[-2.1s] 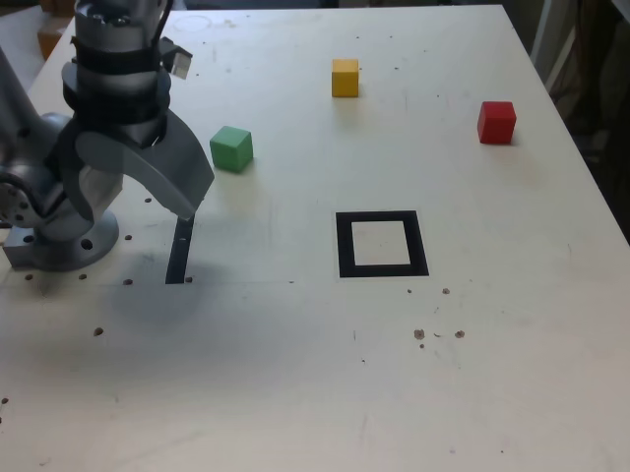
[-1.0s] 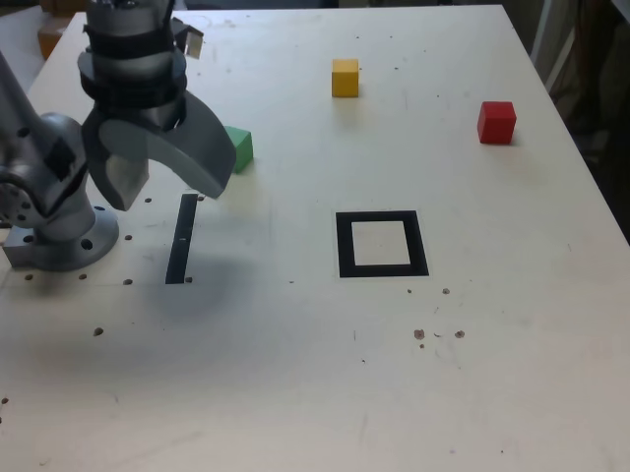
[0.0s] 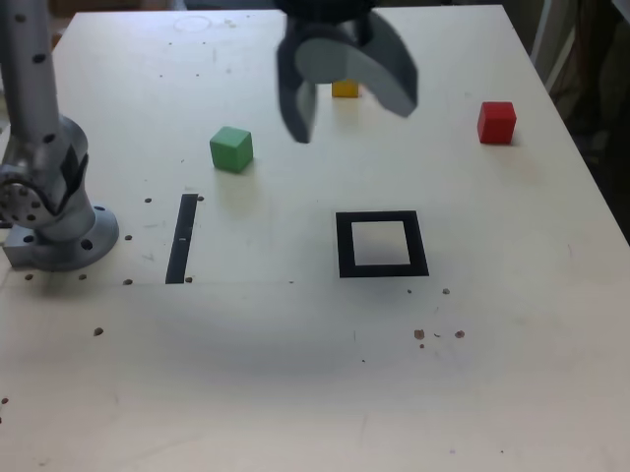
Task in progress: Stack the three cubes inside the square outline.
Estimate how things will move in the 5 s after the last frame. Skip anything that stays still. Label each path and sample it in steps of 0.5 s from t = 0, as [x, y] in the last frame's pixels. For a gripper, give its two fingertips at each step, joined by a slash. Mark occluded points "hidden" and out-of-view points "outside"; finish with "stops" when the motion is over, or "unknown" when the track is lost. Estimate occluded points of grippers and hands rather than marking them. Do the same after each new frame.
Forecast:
red cube: [496, 123] [496, 123] [496, 123] [496, 123] [496, 123] [496, 123] [497, 123] [498, 125] [472, 120] [428, 109] [393, 154]
gripper: [409, 136]/[313, 125] [478, 126]/[394, 109] [544, 100]/[462, 95] [546, 105]/[471, 99] [533, 126]/[468, 119] [527, 134]/[470, 128] [524, 134]/[478, 131] [519, 139]/[486, 138] [508, 109]/[473, 107] [442, 126]/[414, 121] [384, 199]/[357, 196]

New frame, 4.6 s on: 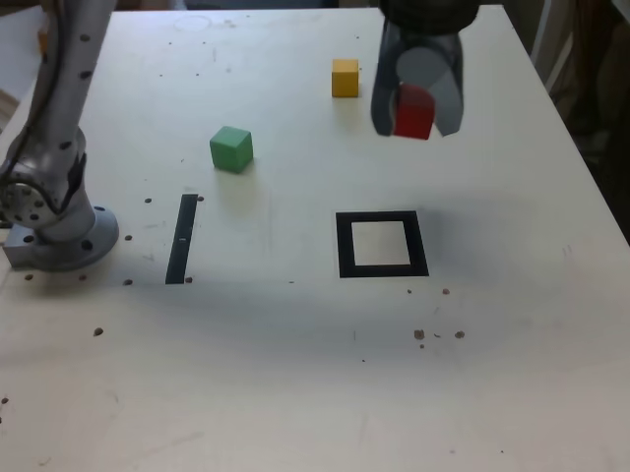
red cube: [414, 111] [387, 165] [373, 201] [373, 213] [373, 224] [378, 227] stops
gripper: [429, 129]/[400, 125] [383, 204]/[355, 201] [387, 214]/[359, 214] [391, 223]/[364, 223] [387, 239]/[360, 239] [445, 229]/[360, 230] [436, 200]/[346, 191] [438, 102]/[353, 92] [406, 43]/[331, 37] [379, 63]/[312, 49] [374, 84]/[318, 72]

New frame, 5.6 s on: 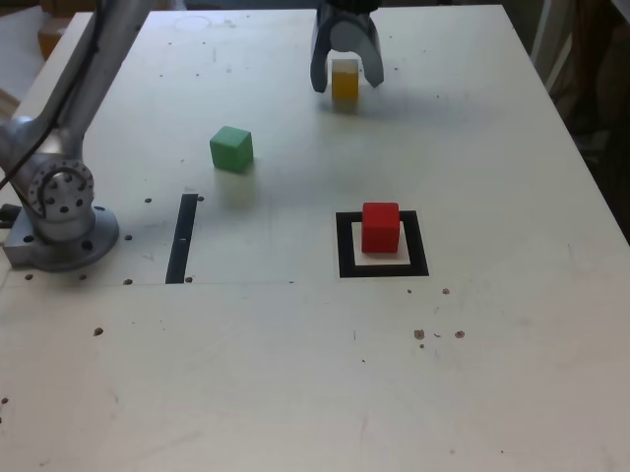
yellow cube: [345, 78] [345, 78] [342, 69] [346, 103] [350, 138] [365, 166] [378, 190] [381, 195] [385, 200] stops
gripper: [363, 97]/[327, 90] [356, 92]/[333, 89] [351, 82]/[331, 78] [363, 87]/[338, 82] [365, 155]/[336, 151] [392, 200]/[364, 196] [388, 205]/[358, 201] [409, 216]/[363, 209] [450, 212]/[361, 200] [404, 146]/[315, 134] [332, 97]/[254, 64]

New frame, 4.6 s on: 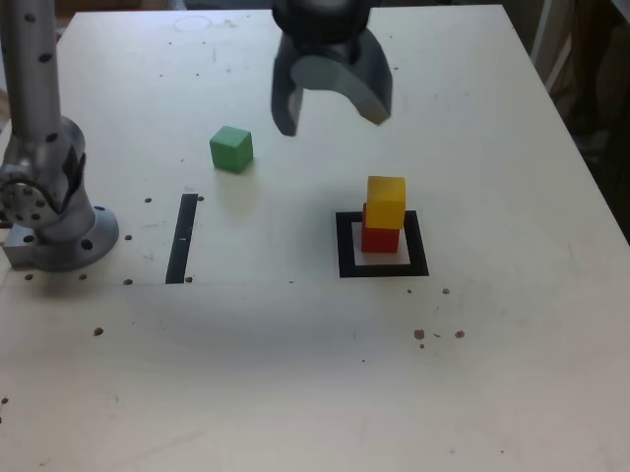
green cube: [231, 149] [231, 149] [231, 149] [231, 149] [231, 149] [231, 149] [229, 149] [229, 137] [259, 122] [308, 110] [345, 120]
gripper: [386, 134]/[299, 120] [315, 102]/[240, 65] [256, 125]/[190, 83] [249, 165]/[185, 125] [258, 174]/[201, 138] [247, 172]/[200, 145] [235, 168]/[202, 149] [231, 162]/[210, 151] [239, 132]/[218, 122] [300, 98]/[273, 92] [374, 127]/[347, 122]

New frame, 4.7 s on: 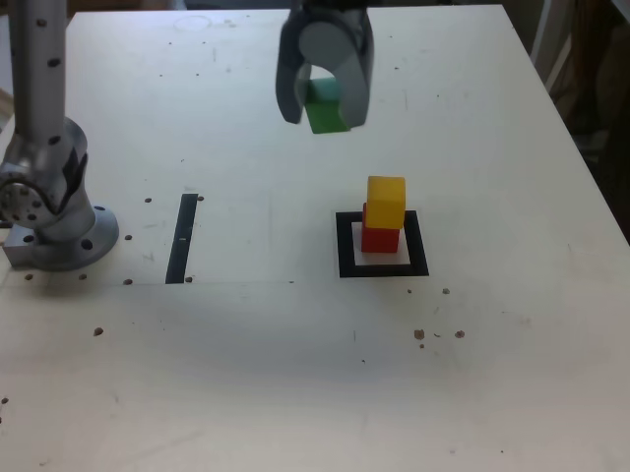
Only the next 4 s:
green cube: [327, 105] [356, 130] [381, 153] [385, 164] [389, 176] stops
gripper: [336, 117]/[309, 111] [380, 133]/[353, 127] [394, 169]/[366, 161] [399, 183]/[366, 173] [445, 194]/[362, 169] [447, 175]/[355, 150] [375, 144]/[277, 120] [248, 152]/[152, 129] [200, 202]/[109, 180]

